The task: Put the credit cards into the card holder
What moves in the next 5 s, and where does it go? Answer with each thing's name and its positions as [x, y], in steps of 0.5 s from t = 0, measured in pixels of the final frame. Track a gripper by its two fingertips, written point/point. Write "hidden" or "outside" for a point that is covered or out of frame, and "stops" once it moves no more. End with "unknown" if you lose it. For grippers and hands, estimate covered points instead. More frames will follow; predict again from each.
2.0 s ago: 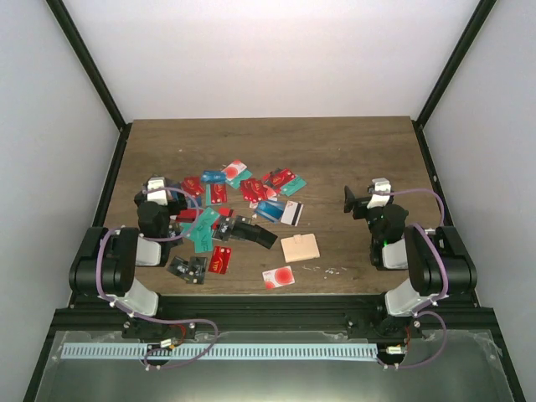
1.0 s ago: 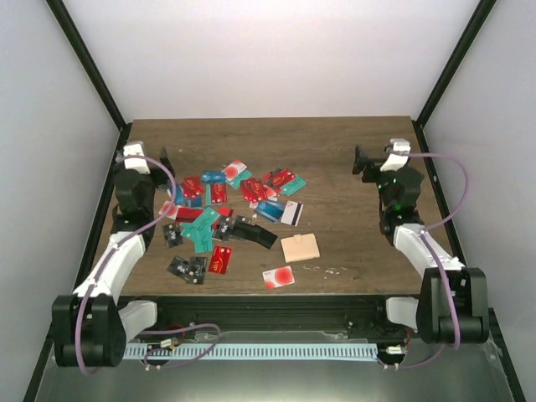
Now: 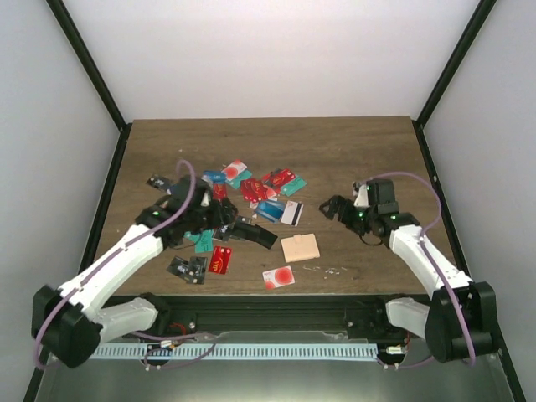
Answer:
beige card holder: [300, 248] [300, 248] [300, 248] [305, 245] [310, 243] [309, 242] [308, 241] [306, 241] [302, 238] [295, 225] [286, 205]
robot's left gripper: [214, 219]/[238, 211] [262, 246]/[275, 242] [280, 248]/[285, 247] [296, 232]/[302, 232] [302, 214]/[314, 216] [281, 234]/[296, 235] [286, 241]/[298, 240] [288, 245]/[297, 245] [276, 227]/[293, 226] [250, 212]/[271, 206] [254, 202]/[267, 193]
robot's right gripper: [320, 207]/[341, 219] [314, 240]/[331, 250] [314, 249]/[323, 254] [310, 258]/[318, 264] [307, 251]/[316, 258] [318, 244]/[333, 251] [314, 249]/[324, 253] [315, 251]/[316, 251] [312, 248]/[313, 248] [305, 228]/[305, 229] [297, 201]/[297, 201]

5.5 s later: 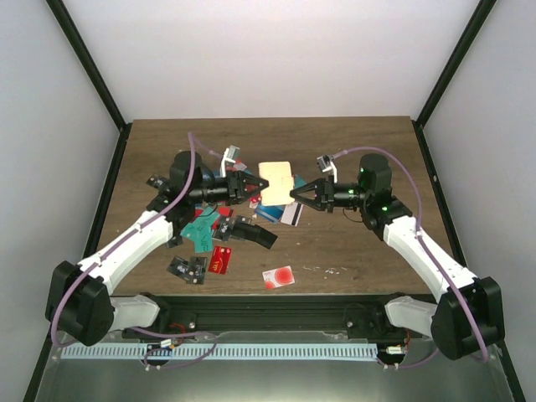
beige card holder: [276, 183] [278, 172] [273, 163] [283, 183] [284, 193] [282, 187] [294, 155] [295, 152] [293, 156] [291, 162] [289, 174]
robot's left gripper: [267, 186]/[269, 184] [270, 171]/[271, 171] [264, 164]/[265, 165] [271, 186]/[272, 187] [278, 193]/[278, 195] [269, 175]/[277, 203] [254, 154]/[273, 162] [276, 167]/[282, 164] [285, 159]/[286, 159] [282, 164]/[283, 164] [282, 174]/[283, 174]
robot's right gripper: [291, 194]/[291, 195] [289, 182]/[296, 194] [296, 168]/[304, 191] [294, 160]/[303, 190] [286, 189]/[289, 197] [286, 184]/[287, 186] [298, 155]/[298, 156] [298, 153]/[299, 153] [298, 158]/[298, 158] [297, 157]/[315, 156] [292, 176]/[315, 173]

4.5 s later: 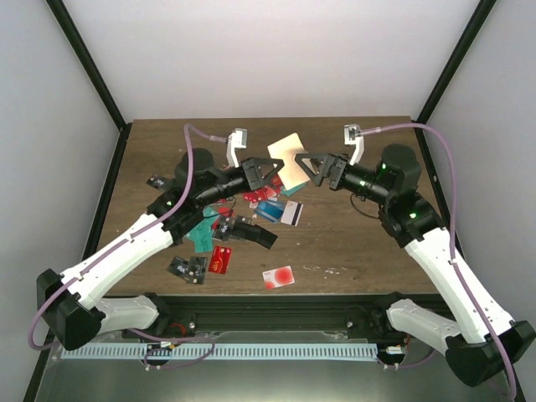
beige card holder: [291, 162] [289, 174] [288, 178] [286, 181] [285, 180] [286, 183] [288, 188] [291, 201] [297, 225] [301, 240] [302, 241]
robot's left gripper: [283, 163]/[283, 163] [282, 173]/[283, 173] [282, 178]/[283, 178] [281, 181]/[282, 181] [278, 179]/[279, 179] [279, 181]/[280, 181] [280, 181]/[281, 181] [284, 200]/[285, 200] [288, 231]/[293, 231] [277, 233]/[293, 234] [274, 224]/[291, 225]
robot's right gripper: [296, 157]/[312, 157] [292, 176]/[315, 172] [290, 179]/[313, 175] [301, 181]/[328, 180] [318, 191]/[343, 192] [303, 190]/[314, 188] [303, 185]/[304, 185] [308, 205]/[308, 205] [309, 232]/[310, 232] [311, 235]/[312, 235] [314, 237]/[315, 237]

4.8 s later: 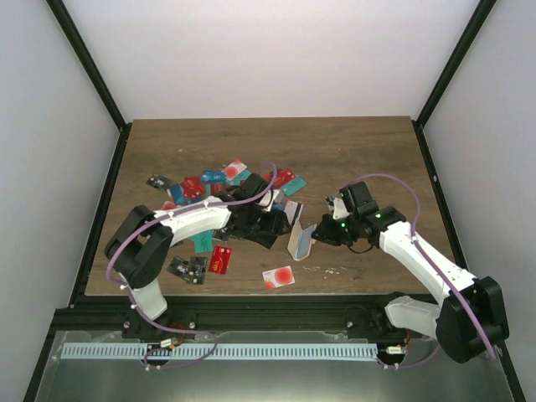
beige card holder: [301, 240] [306, 243] [307, 244] [304, 242] [302, 242] [296, 245] stops
robot's left gripper: [274, 229]/[291, 230] [279, 233]/[295, 234] [287, 219]/[304, 222] [289, 223]/[308, 228] [286, 225]/[301, 230] [275, 241]/[283, 243] [264, 248]/[279, 251] [261, 247]/[279, 250] [263, 257]/[281, 260] [271, 264]/[286, 268] [271, 275]/[285, 279]
robot's right gripper: [313, 236]/[314, 236] [318, 240]/[319, 240] [321, 242]/[322, 243] [316, 235]/[317, 235] [316, 235]/[317, 235] [322, 239]/[322, 239] [321, 240]/[325, 240] [312, 233]/[329, 240] [305, 265]/[319, 276] [298, 282]/[312, 296] [287, 291]/[301, 306]

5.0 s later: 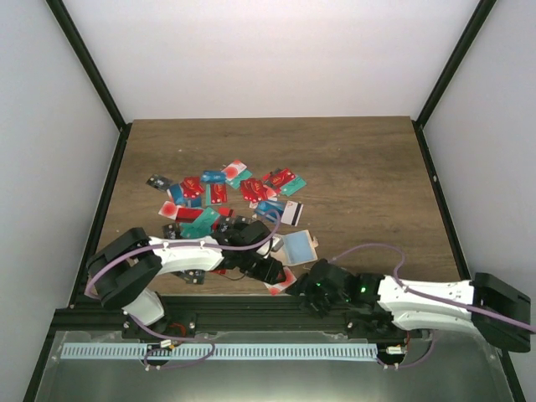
white card with red circles: [280, 281] [282, 283] [284, 285] [287, 287] [290, 290] [298, 276] [308, 257] [306, 234] [301, 224] [294, 220] [292, 218]
robot's left gripper: [271, 276]/[285, 280] [272, 281]/[285, 285] [273, 286]/[283, 288] [273, 287]/[282, 290] [269, 285]/[280, 288] [266, 280]/[277, 283] [265, 277]/[276, 280] [259, 272]/[273, 275] [243, 233]/[266, 238] [270, 221]/[278, 222] [279, 221]/[283, 221]
robot's right gripper: [286, 291]/[300, 306] [283, 288]/[292, 299] [280, 290]/[286, 298] [283, 294]/[284, 296] [286, 300]/[287, 300] [306, 300]/[306, 300] [309, 273]/[309, 273] [307, 238]/[307, 239] [304, 237]/[304, 237] [298, 233]/[298, 233] [298, 231]/[298, 231]

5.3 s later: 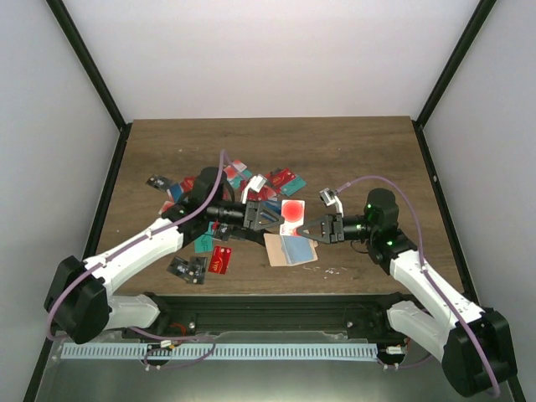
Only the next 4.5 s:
white card with red circles: [291, 218] [288, 227] [277, 252] [276, 261] [280, 259] [284, 256] [285, 254] [286, 251] [288, 248] [290, 246]
robot's left gripper: [284, 221]/[284, 221] [281, 226]/[281, 226] [270, 255]/[270, 255] [272, 261]/[272, 260] [277, 258]/[278, 258] [279, 257]/[279, 257] [281, 256]/[281, 255] [282, 251]/[282, 250] [283, 247]/[284, 247] [284, 246]/[285, 246]
robot's right gripper: [298, 231]/[298, 231] [297, 229]/[300, 232] [307, 230]/[319, 236] [311, 240]/[324, 247] [312, 243]/[324, 250] [312, 244]/[323, 251] [310, 246]/[321, 253] [310, 249]/[320, 255] [309, 253]/[318, 258] [310, 254]/[315, 257]

